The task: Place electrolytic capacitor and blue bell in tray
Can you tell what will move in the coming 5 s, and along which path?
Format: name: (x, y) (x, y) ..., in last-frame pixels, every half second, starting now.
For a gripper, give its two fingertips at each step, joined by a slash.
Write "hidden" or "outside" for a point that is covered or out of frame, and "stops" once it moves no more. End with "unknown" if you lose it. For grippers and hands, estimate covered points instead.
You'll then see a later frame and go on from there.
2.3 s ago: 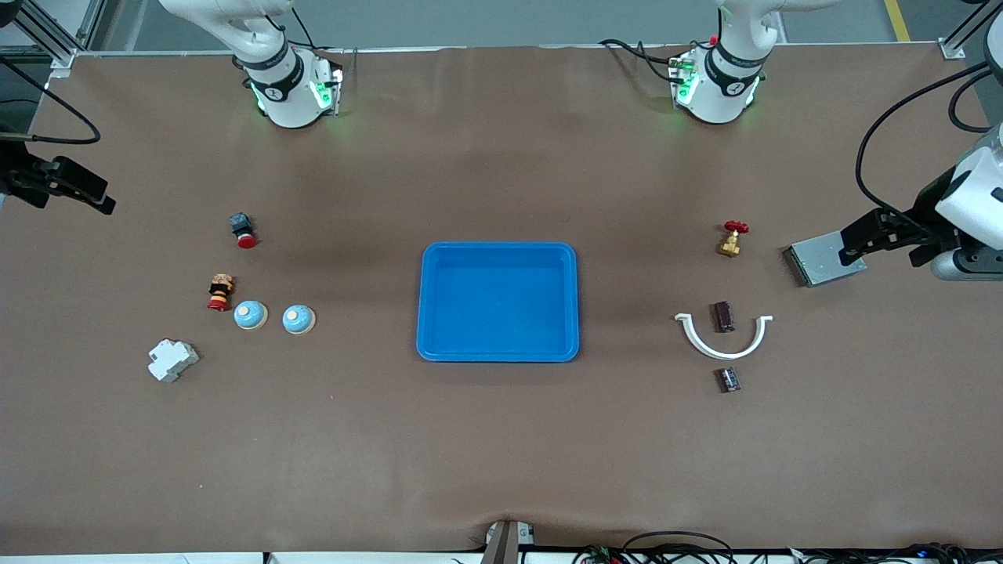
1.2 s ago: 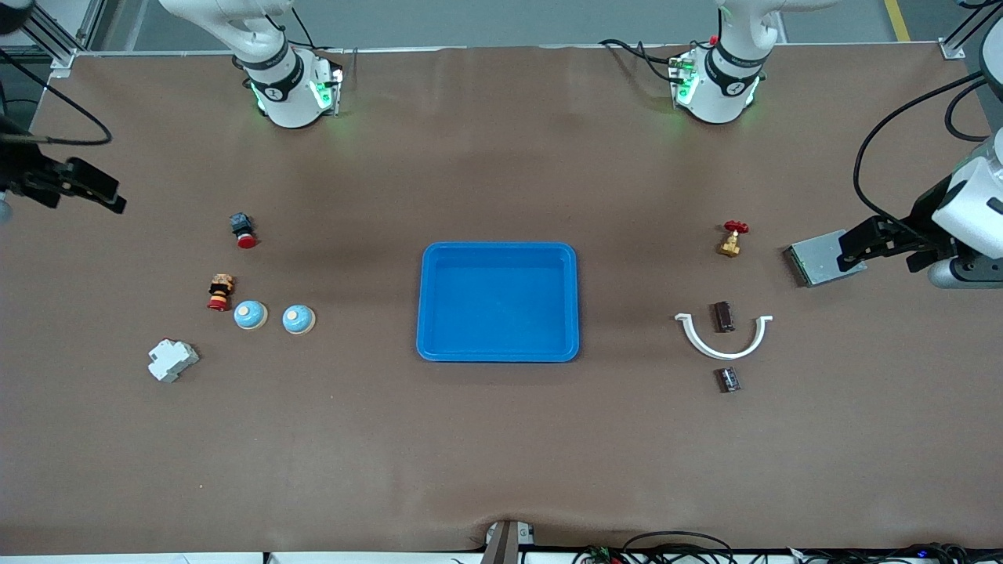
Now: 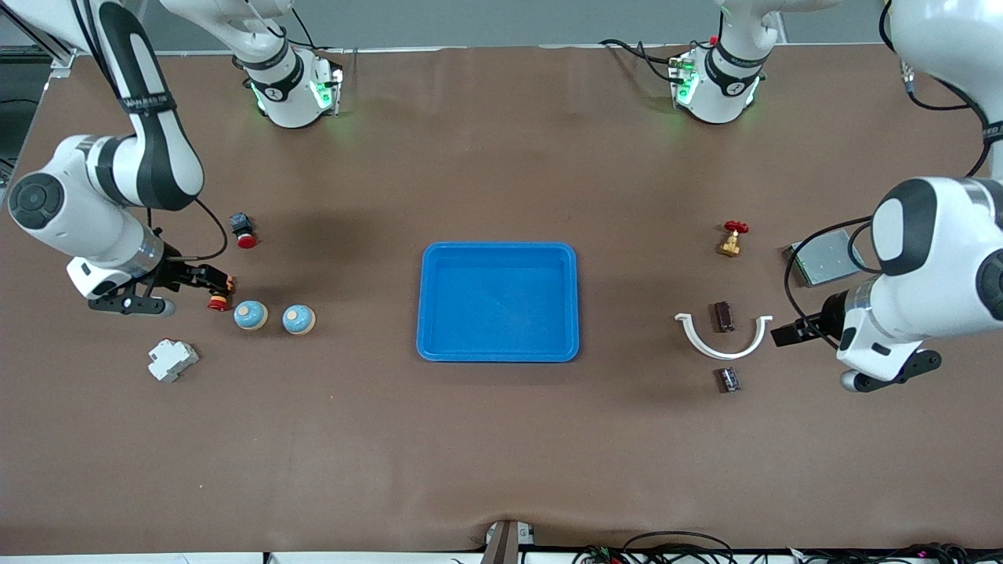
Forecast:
blue bell: (249, 315) (249, 315) (249, 315) (249, 315) (249, 315) (274, 303) (301, 289) (329, 275) (377, 278) (428, 282) (451, 288)
black electrolytic capacitor: (729, 379) (729, 379) (729, 379) (729, 379) (729, 379) (729, 379) (729, 379) (729, 379) (726, 383) (722, 387) (696, 382)
robot's left gripper: (775, 336)/(821, 320) (746, 365)/(787, 347) (735, 382)/(775, 365) (711, 389)/(751, 375) (702, 389)/(741, 375) (703, 388)/(741, 374) (702, 387)/(739, 373) (703, 387)/(738, 374) (712, 384)/(725, 379) (712, 386)/(726, 381) (700, 382)/(713, 375)
robot's right gripper: (179, 288)/(222, 291) (195, 304)/(236, 306) (207, 308)/(247, 310) (221, 310)/(260, 311) (226, 313)/(265, 315) (234, 315)/(260, 316) (242, 296)/(268, 297) (309, 272)/(336, 276) (391, 249)/(419, 259) (429, 269)/(455, 282) (443, 278)/(467, 291)

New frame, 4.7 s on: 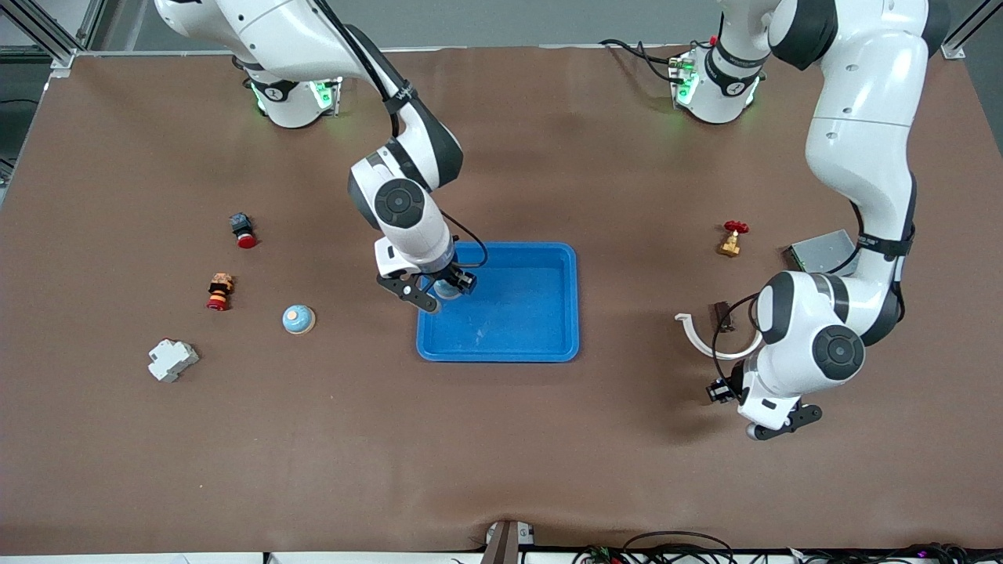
black electrolytic capacitor: (721, 390) (672, 375) (622, 356) (580, 321) (559, 294) (555, 288) (549, 279) hidden hidden hidden hidden
robot's left gripper: (714, 391)/(727, 386) (665, 374)/(678, 366) (615, 353)/(626, 343) (579, 309)/(589, 296) (561, 282)/(570, 269) (556, 287)/(563, 275) (545, 279)/(552, 267) (540, 276)/(548, 264) (543, 278)/(550, 266) (537, 288)/(556, 259) (563, 290)/(592, 260)
robot's right gripper: (439, 275)/(463, 288) (448, 281)/(471, 293) (457, 272)/(480, 285) (456, 273)/(478, 285) (446, 266)/(479, 284) (389, 273)/(426, 289) (323, 297)/(362, 304) (274, 315)/(314, 314) (263, 325)/(304, 321) (271, 320)/(311, 316) (273, 321)/(313, 316)

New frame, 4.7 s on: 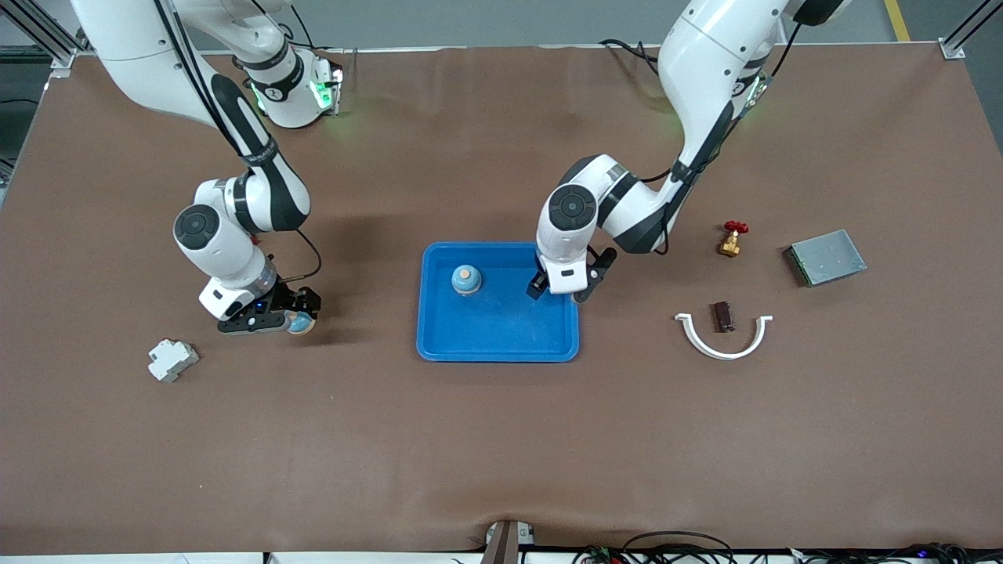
blue bell: (298, 320) (299, 320) (300, 321) (326, 315) (366, 306) (394, 309) (422, 313) (444, 315) (452, 316) (457, 316) (461, 316)
robot's left gripper: (538, 290)/(561, 259) (585, 292)/(618, 265) (652, 288)/(693, 269) (688, 293)/(732, 284) (721, 312)/(765, 308) (714, 322)/(757, 319) (706, 321)/(747, 318) (707, 317)/(748, 314) (704, 313)/(743, 309) (710, 313)/(730, 310) (715, 316)/(728, 313)
robot's right gripper: (272, 320)/(312, 316) (274, 321)/(314, 316) (280, 318)/(317, 314) (310, 312)/(338, 310) (353, 297)/(382, 300) (393, 290)/(422, 296) (426, 301)/(454, 308) (431, 303)/(459, 311) (437, 307)/(464, 315) (445, 307)/(472, 317) (450, 308)/(476, 317)

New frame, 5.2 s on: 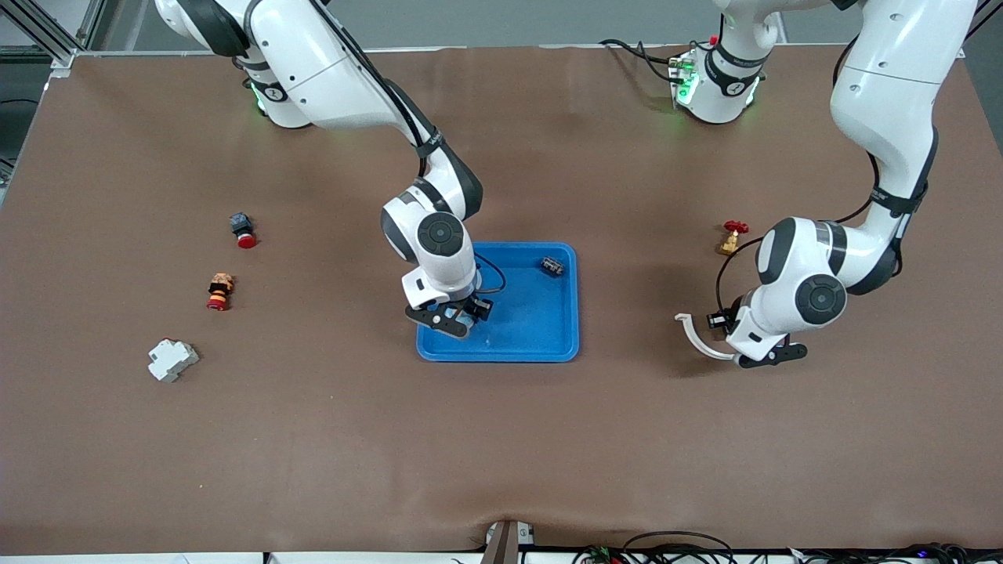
dark brown electrolytic capacitor: (721, 321) (693, 331) (606, 329) (565, 330) (540, 329) (536, 325) stops
robot's left gripper: (717, 320)/(730, 317) (691, 328)/(703, 321) (605, 323)/(614, 311) (550, 325)/(558, 314) (542, 324)/(549, 313) (534, 318)/(541, 308) (534, 321)/(542, 309) (533, 341)/(555, 310) (592, 332)/(626, 300) (683, 297)/(727, 278) (746, 271)/(795, 266)
robot's right gripper: (449, 308)/(476, 317) (448, 306)/(481, 319) (440, 311)/(477, 326) (404, 321)/(444, 334) (373, 328)/(416, 340) (347, 331)/(390, 343) (317, 343)/(362, 354) (300, 350)/(346, 358) (289, 354)/(335, 360) stops

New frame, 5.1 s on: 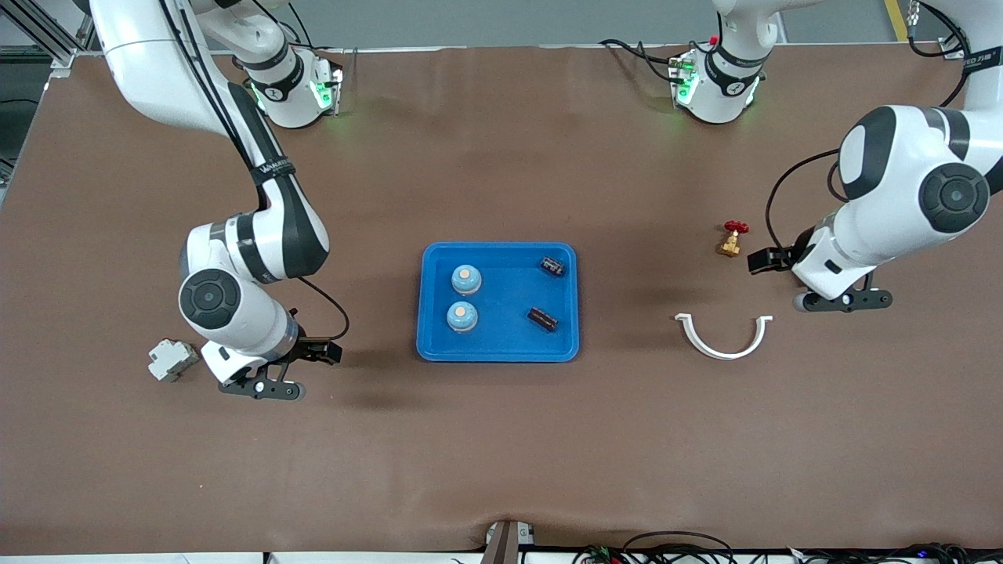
robot's left gripper: (753, 270)/(802, 267) (768, 268)/(819, 266) (802, 268)/(858, 264) (800, 267)/(855, 263) (786, 269)/(843, 267) (808, 275)/(866, 271) (823, 267)/(882, 264) (831, 279)/(891, 275) stops
robot's right gripper: (283, 355)/(330, 360) (269, 360)/(316, 362) (210, 376)/(260, 372) (162, 356)/(217, 351) (131, 325)/(190, 321) (94, 284)/(159, 280) (46, 235)/(111, 236) (24, 215)/(91, 219) (40, 207)/(102, 207) (39, 207)/(101, 205) (47, 213)/(108, 211)

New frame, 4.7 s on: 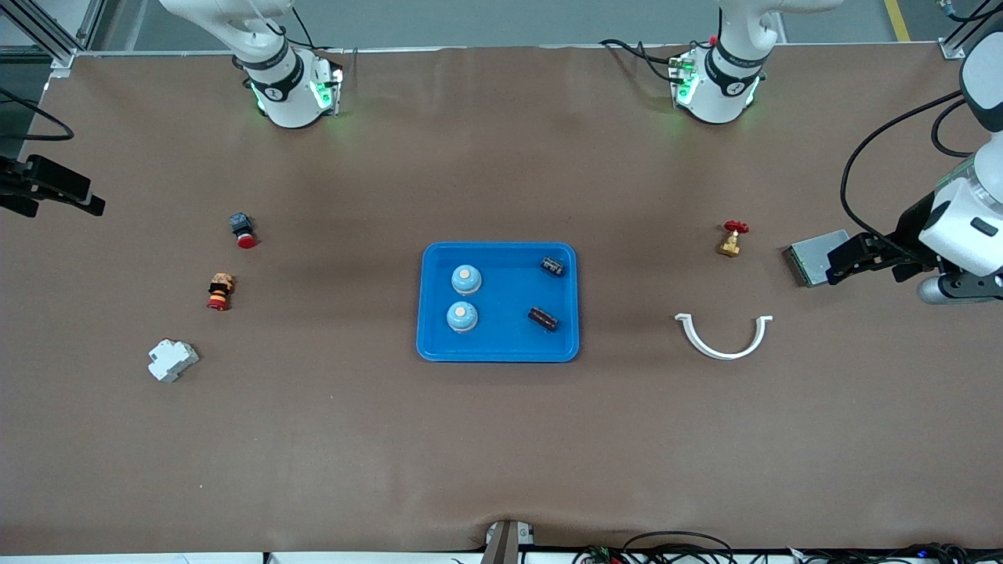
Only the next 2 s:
robot's right gripper: (41, 211)/(103, 210) (46, 217)/(112, 215) (50, 218)/(117, 216) (47, 224)/(115, 222) (34, 238)/(105, 232)

